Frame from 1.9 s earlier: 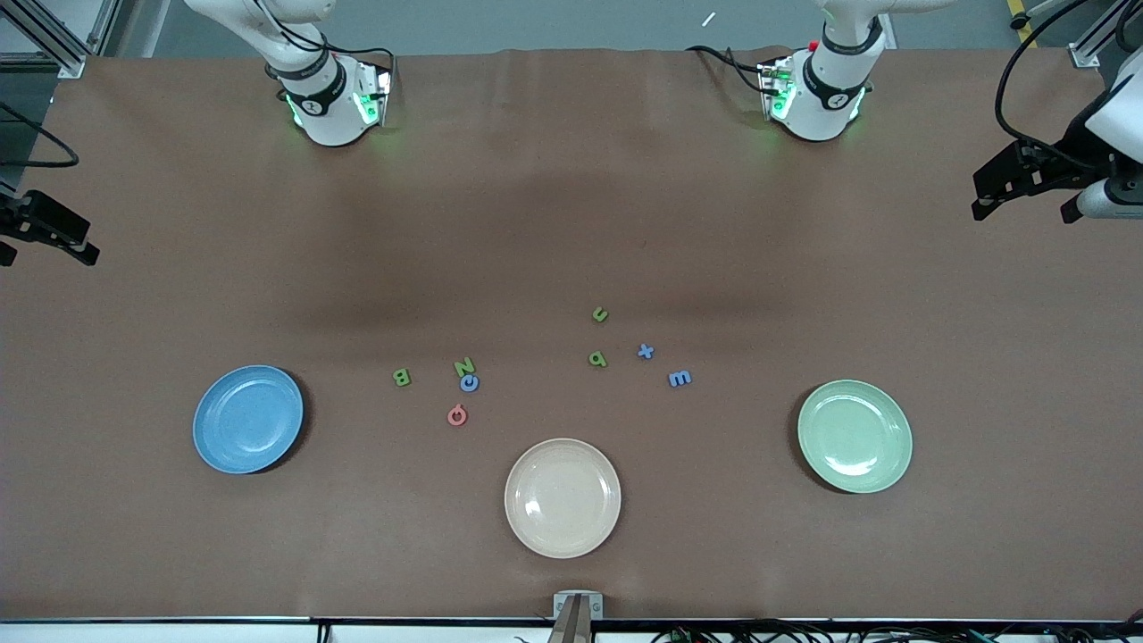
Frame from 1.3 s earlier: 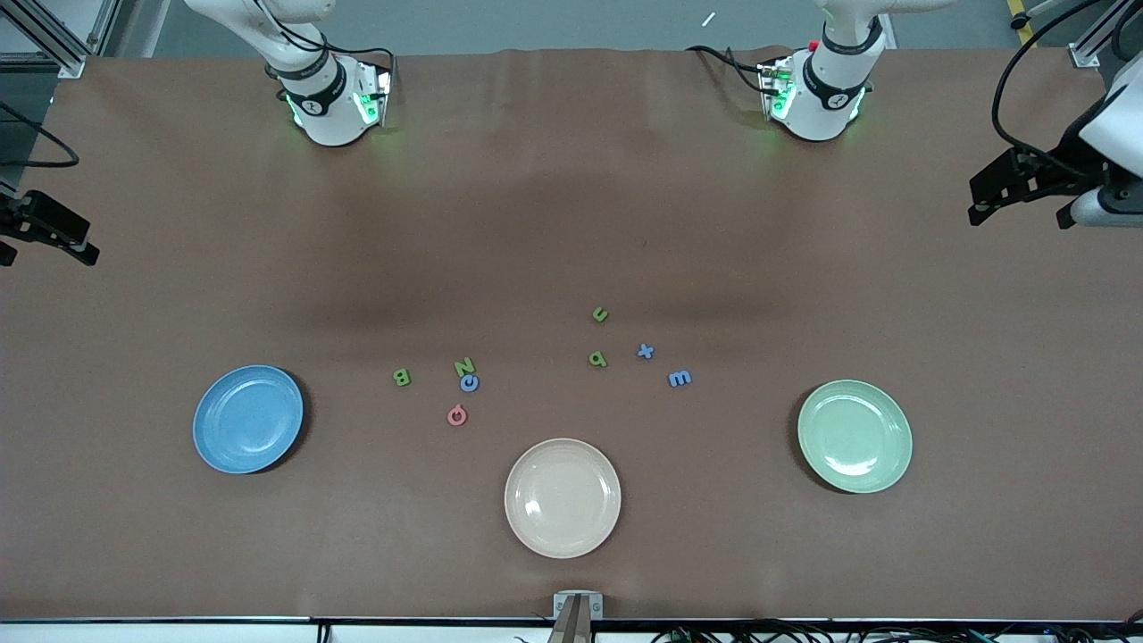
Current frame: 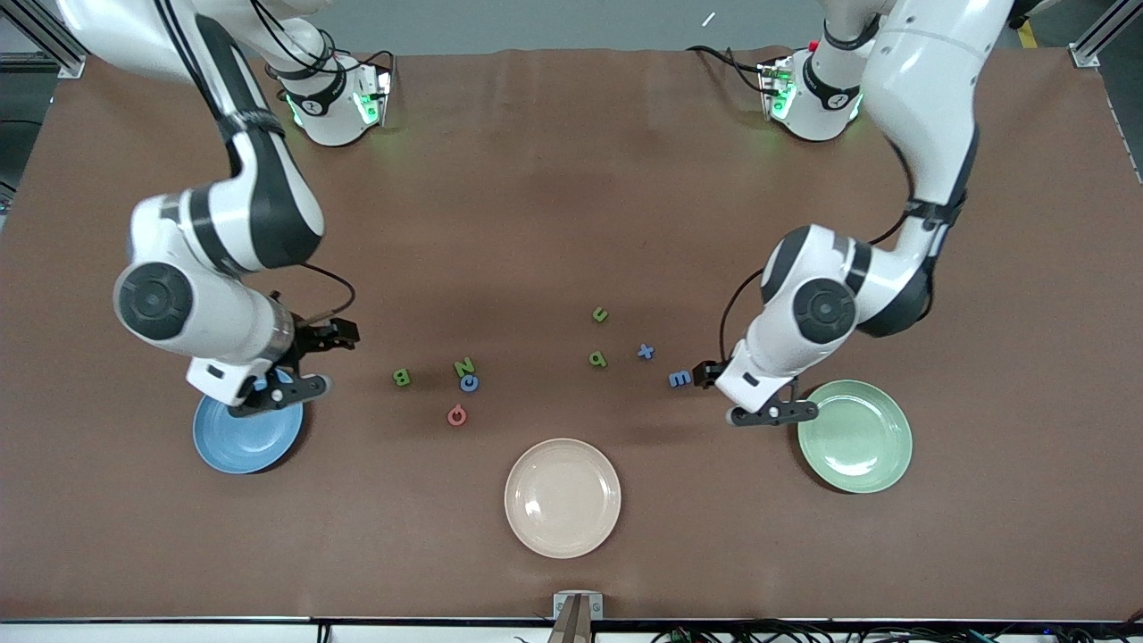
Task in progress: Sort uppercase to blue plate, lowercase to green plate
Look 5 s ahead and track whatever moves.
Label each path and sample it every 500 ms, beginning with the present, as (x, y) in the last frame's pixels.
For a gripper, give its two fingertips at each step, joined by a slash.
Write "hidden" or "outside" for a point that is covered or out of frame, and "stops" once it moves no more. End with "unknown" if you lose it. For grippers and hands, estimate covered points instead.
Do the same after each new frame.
green uppercase letter B: (402, 377) (402, 377) (402, 377) (402, 377) (402, 377) hidden hidden hidden (234, 423) stops
blue lowercase letter m: (679, 379) hidden hidden hidden hidden hidden hidden hidden hidden (839, 429) (839, 429)
robot's left gripper: (704, 385)/(753, 380) (679, 387)/(723, 381) (672, 385)/(709, 380) (665, 385)/(700, 381) (667, 385)/(698, 381) (676, 384)/(695, 380) (785, 424)/(805, 419) (839, 430)/(861, 427) (815, 420)/(865, 412) (691, 388)/(738, 373) (648, 383)/(684, 355)
robot's right gripper: (294, 360)/(349, 344) (346, 392)/(394, 376) (378, 383)/(423, 370) (383, 382)/(419, 372) (392, 381)/(407, 377) (364, 398)/(378, 395) (252, 429)/(267, 425) (211, 420)/(236, 415) (235, 428)/(281, 412) (325, 420)/(369, 397) (413, 396)/(458, 376)

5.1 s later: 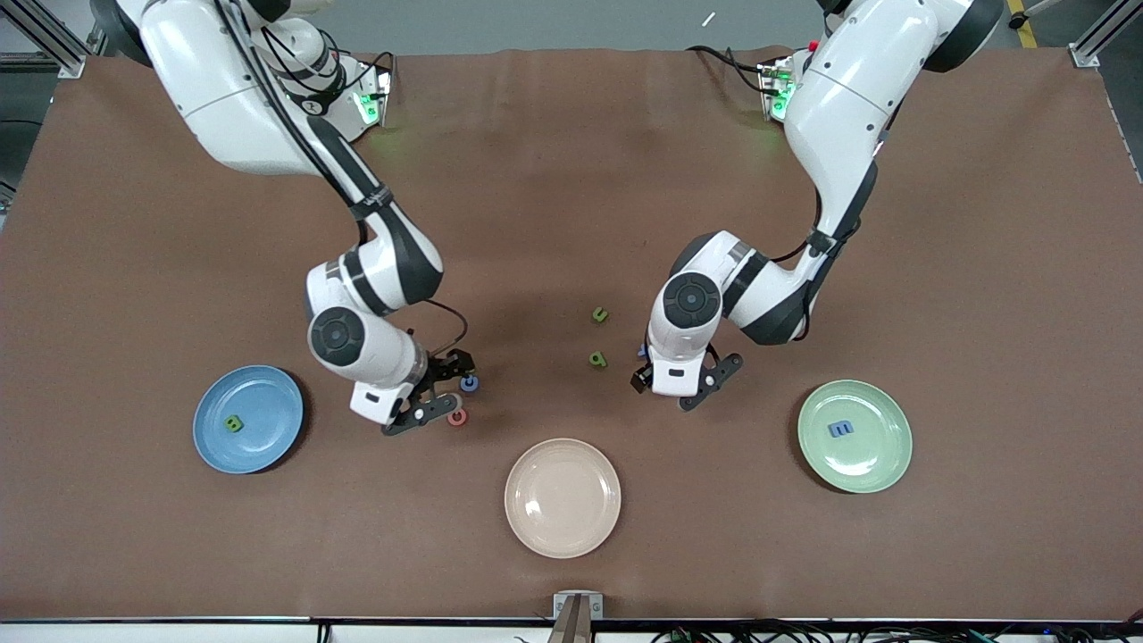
green uppercase letter N: hidden (464, 366) (464, 366) hidden hidden hidden hidden hidden (279, 422) stops
blue lowercase letter x: (645, 352) hidden hidden hidden hidden hidden hidden hidden hidden (818, 422) hidden
robot's left gripper: (647, 382)/(681, 353) (644, 371)/(662, 338) (646, 369)/(660, 341) (641, 367)/(654, 343) (640, 362)/(645, 351) (666, 384)/(672, 372) (754, 422)/(762, 411) (807, 428)/(816, 419) (818, 411)/(829, 402) (807, 412)/(831, 394) (719, 399)/(753, 368)
robot's right gripper: (421, 393)/(465, 373) (446, 376)/(487, 356) (448, 375)/(474, 363) (454, 374)/(468, 367) (388, 389)/(405, 384) (278, 414)/(295, 409) (241, 424)/(265, 417) (255, 429)/(295, 416) (357, 406)/(399, 401) (434, 385)/(475, 387) (447, 386)/(487, 388)

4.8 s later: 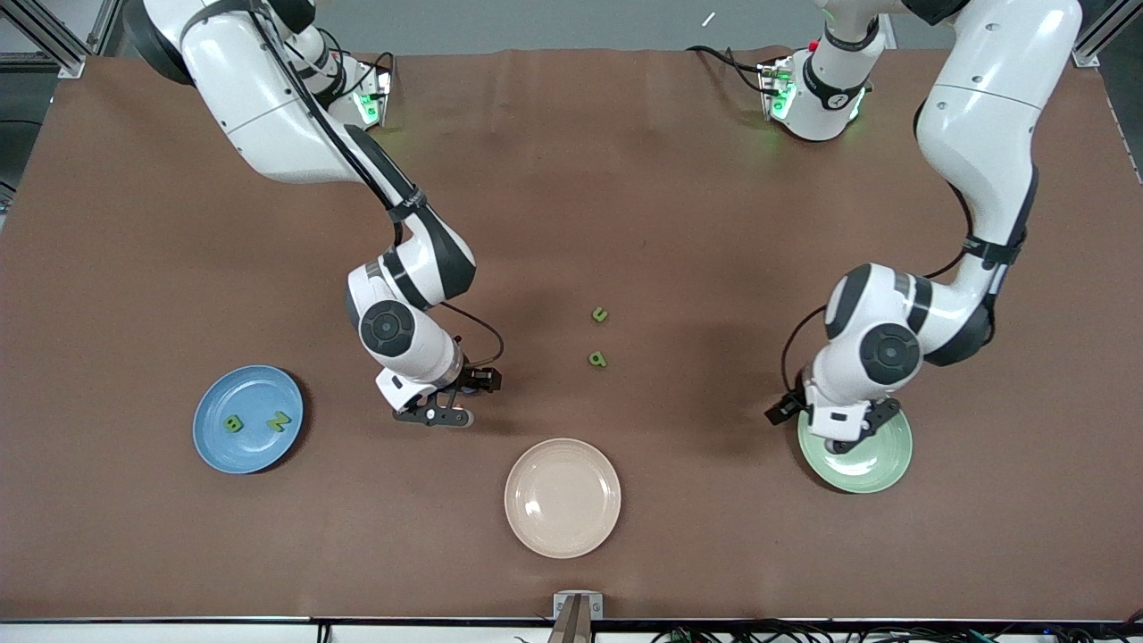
green lowercase letter b: (597, 359) (597, 359) (597, 359) hidden hidden hidden hidden hidden hidden hidden (875, 446)
robot's left gripper: (777, 412)/(813, 384) (665, 382)/(699, 357) (593, 367)/(624, 351) (588, 366)/(612, 354) (595, 365)/(607, 359) (630, 392)/(641, 386) (719, 426)/(731, 419) (814, 446)/(827, 439) (885, 441)/(899, 436) (882, 444)/(900, 438) (860, 445)/(909, 432)
robot's right gripper: (449, 385)/(489, 388) (447, 388)/(482, 390) (462, 385)/(482, 386) (458, 389)/(475, 390) (358, 422)/(376, 420) (256, 436)/(273, 430) (227, 406)/(244, 398) (236, 417)/(273, 399) (311, 426)/(353, 419) (387, 421)/(431, 419) (431, 420)/(473, 419)

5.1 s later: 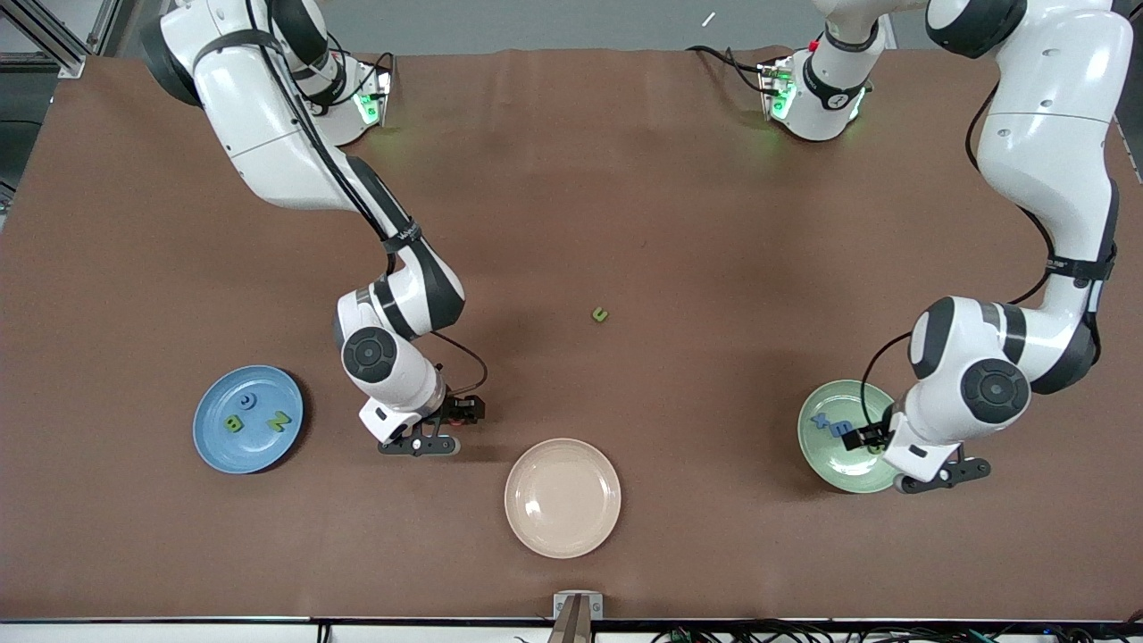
robot's left gripper: (853, 443)/(902, 430) (735, 410)/(782, 393) (651, 374)/(690, 346) (612, 343)/(646, 314) (588, 324)/(623, 296) (585, 328)/(619, 302) (588, 328)/(616, 308) (587, 326)/(611, 308) (587, 323)/(606, 309) (597, 323)/(607, 316) (626, 350)/(637, 342)
robot's right gripper: (432, 420)/(474, 419) (441, 423)/(463, 422) (426, 432)/(444, 432) (319, 456)/(339, 452) (242, 443)/(260, 435) (255, 410)/(272, 402) (238, 417)/(278, 397) (189, 449)/(242, 429) (104, 399)/(171, 389) (62, 333)/(135, 325) (4, 297)/(84, 288)

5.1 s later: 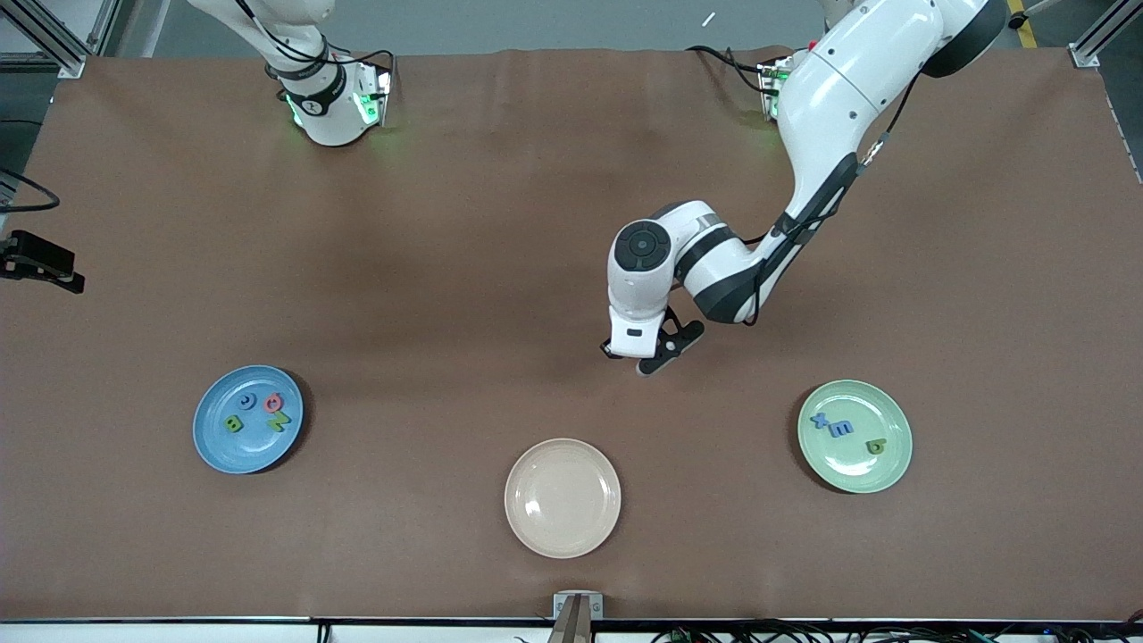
robot's left gripper: (628, 353)/(638, 344) (677, 388)/(688, 380) (767, 426)/(779, 420) (839, 430)/(852, 425) (870, 416)/(884, 410) (879, 415)/(893, 410) (863, 423)/(901, 409) (863, 413)/(918, 397) (902, 370)/(968, 351) (910, 327)/(984, 310) (958, 275)/(1036, 263)
robot's right gripper: (0, 296)/(81, 287) (18, 288)/(96, 282) (32, 275)/(110, 268) (36, 276)/(114, 269) (32, 276)/(111, 269) (32, 273)/(110, 267) (32, 271)/(110, 267) (28, 270)/(106, 267) (38, 268)/(112, 265) (36, 261)/(110, 259) (33, 251)/(108, 248)

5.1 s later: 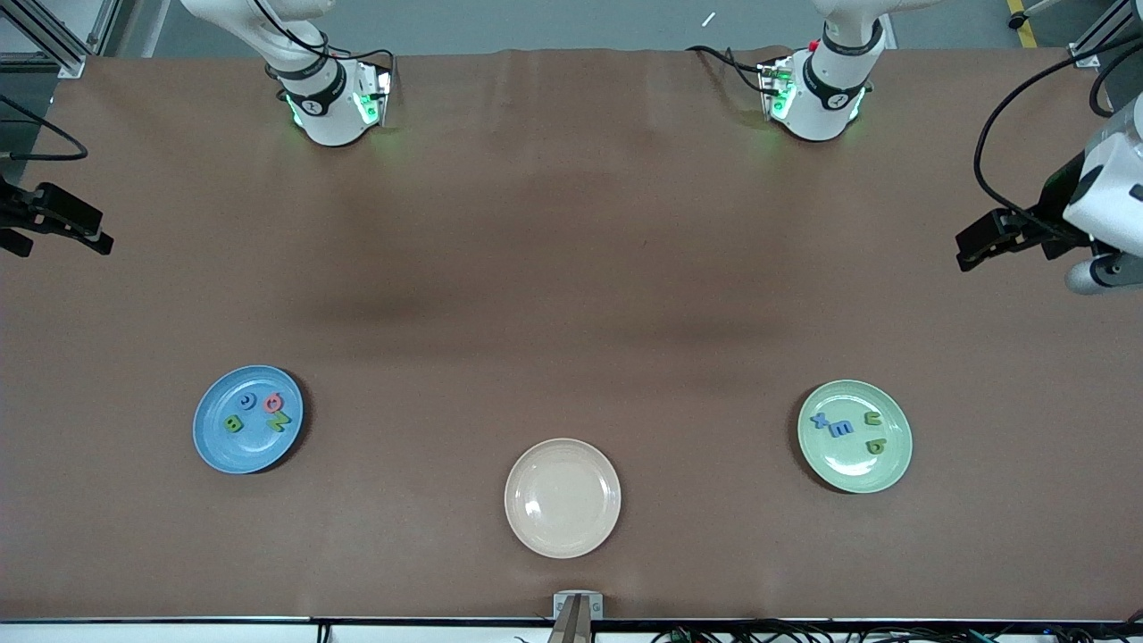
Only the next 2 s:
robot's left gripper: (961, 267)/(1039, 256) (959, 227)/(1036, 222) (940, 207)/(1017, 204) (934, 206)/(1010, 204) (947, 212)/(1023, 208)

